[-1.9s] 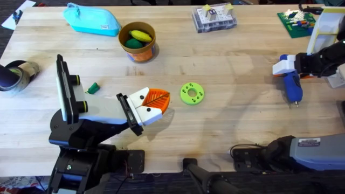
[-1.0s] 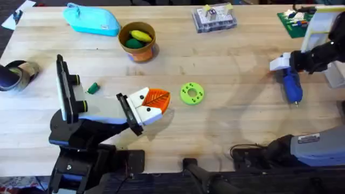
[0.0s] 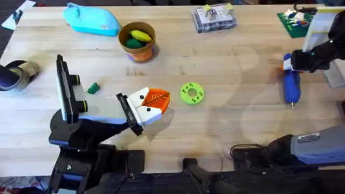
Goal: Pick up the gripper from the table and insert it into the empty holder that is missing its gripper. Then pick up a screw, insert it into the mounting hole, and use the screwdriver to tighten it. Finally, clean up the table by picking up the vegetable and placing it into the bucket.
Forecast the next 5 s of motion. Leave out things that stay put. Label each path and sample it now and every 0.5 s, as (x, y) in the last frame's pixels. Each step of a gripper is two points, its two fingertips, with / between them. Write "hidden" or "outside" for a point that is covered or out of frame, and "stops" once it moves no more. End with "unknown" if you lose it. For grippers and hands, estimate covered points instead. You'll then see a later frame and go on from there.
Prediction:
blue electric screwdriver: (291, 79) (289, 80) (287, 81) (285, 81) (282, 82) (281, 82) (282, 82) (283, 82) (285, 81) (293, 70) (292, 51)
robot's right gripper: (289, 70)/(289, 70) (318, 47)/(318, 47) (333, 39)/(333, 39) (282, 74)/(282, 74) (272, 76)/(281, 78) (273, 75)/(286, 76) (273, 74)/(289, 76) (279, 73)/(285, 74) (281, 73)/(285, 74) (302, 57)/(306, 58) (320, 31)/(323, 32)

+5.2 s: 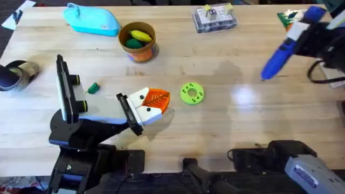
blue electric screwdriver: (292, 43) (218, 23) (175, 8) (148, 25) (131, 37) (128, 41) (126, 43) (126, 42) (128, 42) stops
robot's right gripper: (297, 26)/(300, 27) outside outside outside (115, 8)/(116, 7) (110, 16)/(111, 15) (109, 20)/(109, 19) (109, 19)/(109, 19) (112, 19)/(112, 19) (113, 22)/(113, 22) (114, 23)/(114, 23)

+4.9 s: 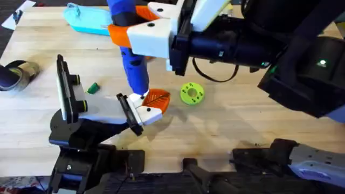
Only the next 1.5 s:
blue electric screwdriver: (130, 44) (137, 41) (175, 28) (213, 40)
robot's right gripper: (114, 23)/(114, 23) (114, 16)/(114, 16) (154, 0)/(154, 0) (212, 25)/(212, 25)

